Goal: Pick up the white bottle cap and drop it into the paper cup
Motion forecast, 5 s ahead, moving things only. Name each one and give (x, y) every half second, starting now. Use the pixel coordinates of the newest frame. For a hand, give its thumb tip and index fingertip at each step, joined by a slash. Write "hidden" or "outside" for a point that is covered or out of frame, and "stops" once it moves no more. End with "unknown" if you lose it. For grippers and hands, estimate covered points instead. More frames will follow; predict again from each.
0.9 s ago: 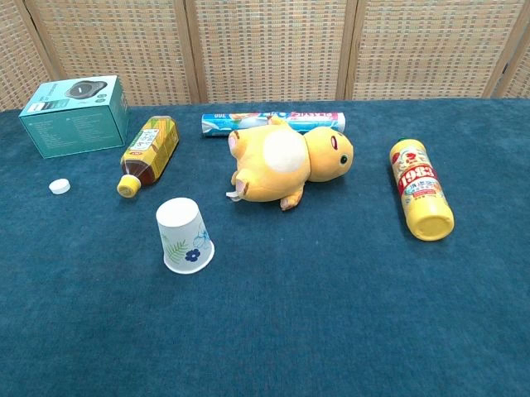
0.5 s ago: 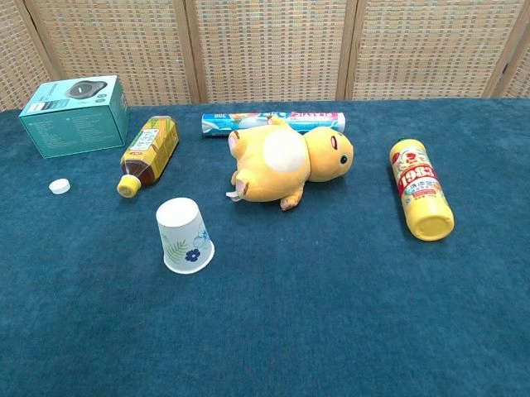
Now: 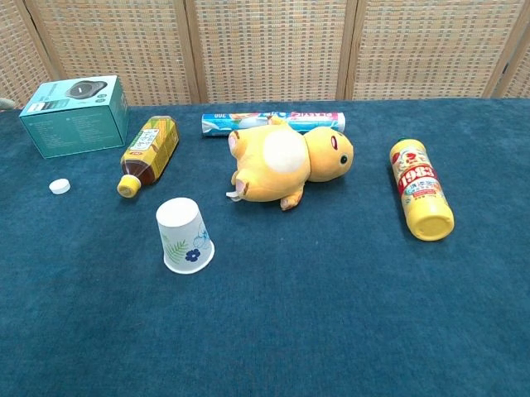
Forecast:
white bottle cap: (60, 186) (60, 186) (60, 186) (60, 186) (60, 186) (60, 184) (94, 175) (143, 178) (157, 200) (171, 202) (176, 204)
left robot hand: (0, 165)/(15, 104) (43, 184)/(62, 143) (56, 185)/(71, 157) (56, 189)/(68, 171) (58, 193)/(66, 178) (60, 191)/(66, 177) (93, 183)/(101, 168) (139, 189)/(154, 171) (152, 212)/(168, 194) (166, 213)/(183, 196) (105, 168)/(141, 90)

